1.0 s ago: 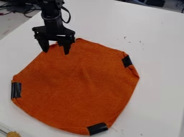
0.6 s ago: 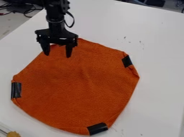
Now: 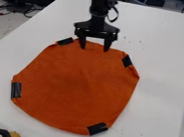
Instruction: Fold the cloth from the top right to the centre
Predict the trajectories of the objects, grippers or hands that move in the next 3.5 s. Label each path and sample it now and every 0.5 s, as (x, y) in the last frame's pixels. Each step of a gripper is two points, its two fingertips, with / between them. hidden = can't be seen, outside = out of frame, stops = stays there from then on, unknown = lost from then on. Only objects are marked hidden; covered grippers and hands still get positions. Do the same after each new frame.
orange cloth: (76, 86) (76, 85) (78, 85) (80, 84) (82, 83) (82, 82) (74, 87) (69, 89)
black robot gripper: (83, 49)/(106, 51) (117, 52)/(137, 55) (122, 56)/(137, 58) (127, 60)/(137, 62) (129, 57)/(135, 59) (123, 55)/(126, 55) (93, 60)/(96, 60) (72, 65)/(75, 64)

